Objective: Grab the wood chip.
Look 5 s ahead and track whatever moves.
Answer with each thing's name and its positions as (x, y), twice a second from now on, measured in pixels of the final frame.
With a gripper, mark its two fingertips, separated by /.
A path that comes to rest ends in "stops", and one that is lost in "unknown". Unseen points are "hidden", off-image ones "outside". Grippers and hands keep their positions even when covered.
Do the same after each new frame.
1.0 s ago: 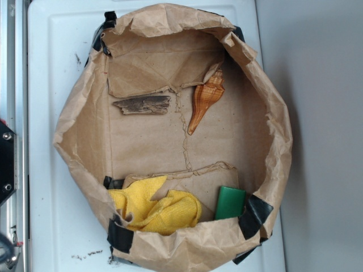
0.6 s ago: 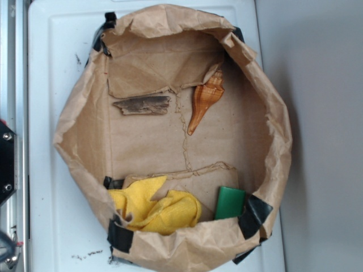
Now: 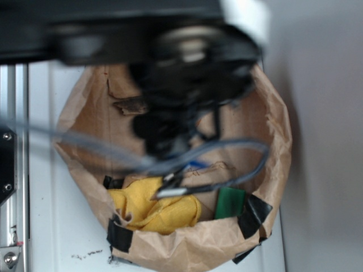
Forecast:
black robot gripper: (167, 159)/(173, 94) (180, 148)/(185, 82) (177, 143)/(180, 83) (167, 137)/(170, 84) (159, 131)/(162, 82) (159, 127)/(164, 84) (156, 118)/(162, 84) (151, 117)/(157, 84) (150, 124)/(157, 84) (149, 130)/(156, 85) (147, 131)/(155, 83)

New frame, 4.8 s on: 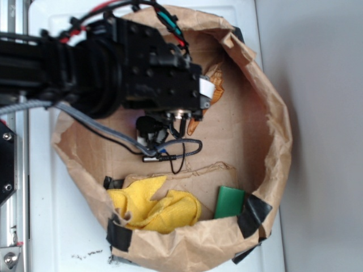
dark brown wood chip: hidden hidden (136, 104) (136, 104) (136, 104) (136, 104) (136, 104) (133, 109) (131, 111) (131, 111) (127, 107)
black robot gripper: (149, 134)/(155, 85) (146, 128)/(155, 81) (143, 121)/(154, 76) (141, 120)/(153, 74) (138, 124)/(151, 76) (142, 125)/(155, 77) (152, 124)/(162, 78) (154, 122)/(161, 86) (152, 122)/(158, 89) (151, 121)/(157, 90) (149, 114)/(153, 95)

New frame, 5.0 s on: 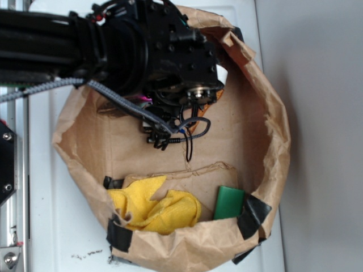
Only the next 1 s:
dark brown wood chip: (127, 107) (123, 107) (120, 98)
black robot gripper: (149, 114)/(153, 95) (147, 114)/(149, 95) (148, 106)/(150, 86)

